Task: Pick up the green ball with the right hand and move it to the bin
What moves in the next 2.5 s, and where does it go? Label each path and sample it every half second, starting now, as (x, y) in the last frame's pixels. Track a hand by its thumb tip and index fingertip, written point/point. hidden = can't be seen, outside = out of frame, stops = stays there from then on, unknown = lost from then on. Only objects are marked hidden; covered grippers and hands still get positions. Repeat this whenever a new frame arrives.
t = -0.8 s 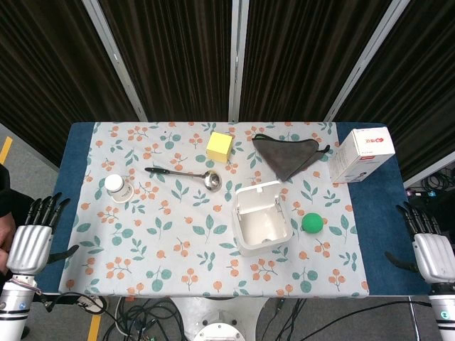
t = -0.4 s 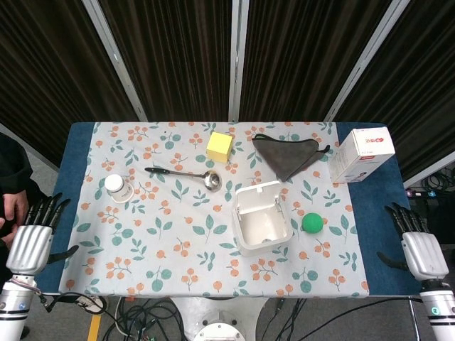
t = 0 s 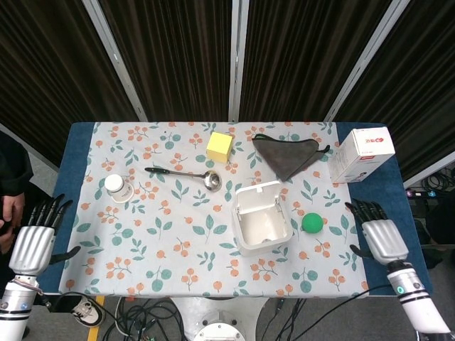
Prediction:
green ball: (312, 223) (312, 223) (313, 224) (318, 219) (314, 207) (276, 217)
right robot hand: (350, 246)/(346, 203) (316, 239)/(304, 201) (314, 236)/(304, 210) (317, 230)/(309, 208) (314, 222)/(304, 197) (278, 229)/(264, 207)

